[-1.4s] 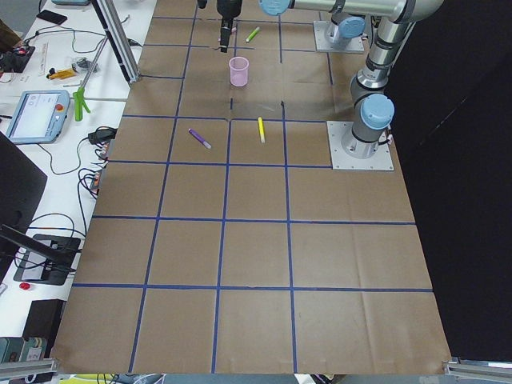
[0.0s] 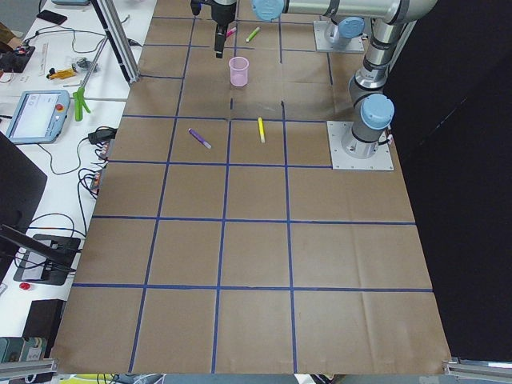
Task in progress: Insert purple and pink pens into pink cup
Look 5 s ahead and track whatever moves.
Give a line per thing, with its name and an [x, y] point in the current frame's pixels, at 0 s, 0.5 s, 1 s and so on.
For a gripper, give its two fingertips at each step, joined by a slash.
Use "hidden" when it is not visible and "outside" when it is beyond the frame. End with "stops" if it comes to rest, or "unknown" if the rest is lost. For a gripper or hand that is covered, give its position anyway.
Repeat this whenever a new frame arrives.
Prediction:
purple pen: [200, 138] [200, 138] [200, 138] [200, 138] [200, 138] [200, 138] [200, 138] [200, 138] [200, 138] [200, 138] [202, 126]
robot's left gripper: [220, 57]/[223, 41] [211, 77]/[219, 62] [196, 102]/[211, 91] [188, 118]/[204, 107] [183, 127]/[199, 116] [182, 133]/[199, 123] [185, 139]/[201, 128] [186, 135]/[201, 126] [187, 134]/[203, 125] [189, 137]/[204, 128] [196, 135]/[200, 132]
robot's right gripper: outside outside outside outside [234, 12]/[222, 4] [228, 27]/[216, 19] [230, 35]/[218, 28] [234, 38]/[223, 31] [234, 38]/[223, 31] stops

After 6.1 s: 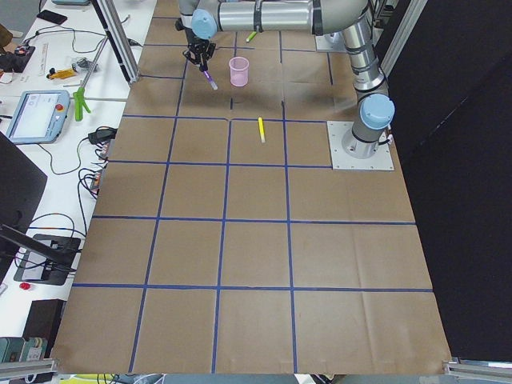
purple pen: [209, 78] [227, 57] [240, 43] [240, 46] [240, 50] [240, 55] [239, 61] [238, 64] [238, 66] stops
robot's left gripper: [203, 73]/[206, 72] [225, 39]/[229, 38] [235, 29]/[238, 28] [237, 29]/[240, 28] [237, 36]/[241, 35] [237, 45]/[240, 44] [235, 50]/[238, 49] [234, 52]/[240, 51] [231, 48]/[246, 43] [238, 40]/[254, 29] [237, 45]/[249, 31]
robot's right gripper: [224, 31]/[222, 30] [220, 7]/[217, 6] outside outside outside outside outside outside outside outside [236, 2]/[232, 1]

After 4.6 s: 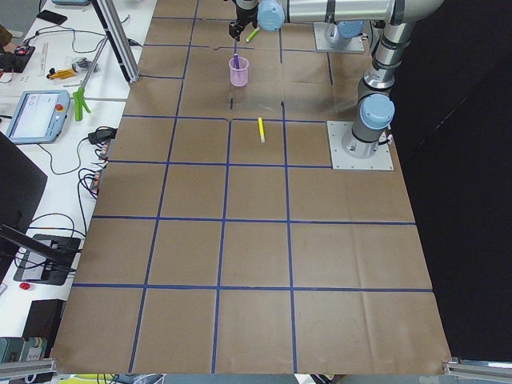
pink pen: hidden hidden hidden [237, 29] [241, 42] [242, 49] [239, 52] [238, 63] [238, 70] stops
robot's left gripper: [239, 40]/[254, 29] [237, 46]/[249, 32] [239, 50]/[245, 36] [250, 55]/[251, 39] [251, 60]/[251, 44] stops
robot's right gripper: outside [236, 3]/[233, 2] [237, 16]/[234, 16] [238, 38]/[235, 37] [243, 54]/[240, 53] [243, 54]/[240, 53] [241, 59]/[237, 58] [240, 66]/[236, 65] [243, 63]/[230, 58] [239, 44]/[225, 38] [236, 24]/[227, 18]

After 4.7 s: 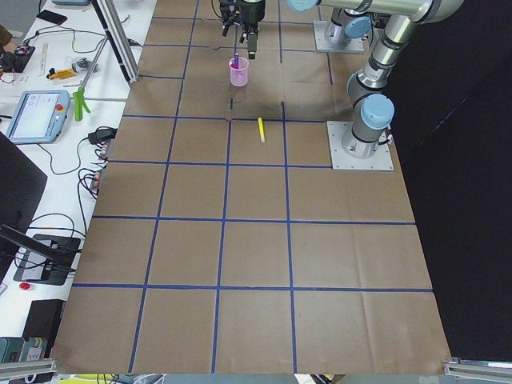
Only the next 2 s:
robot's right gripper: [237, 35]/[224, 29] [236, 15]/[231, 9] outside outside outside

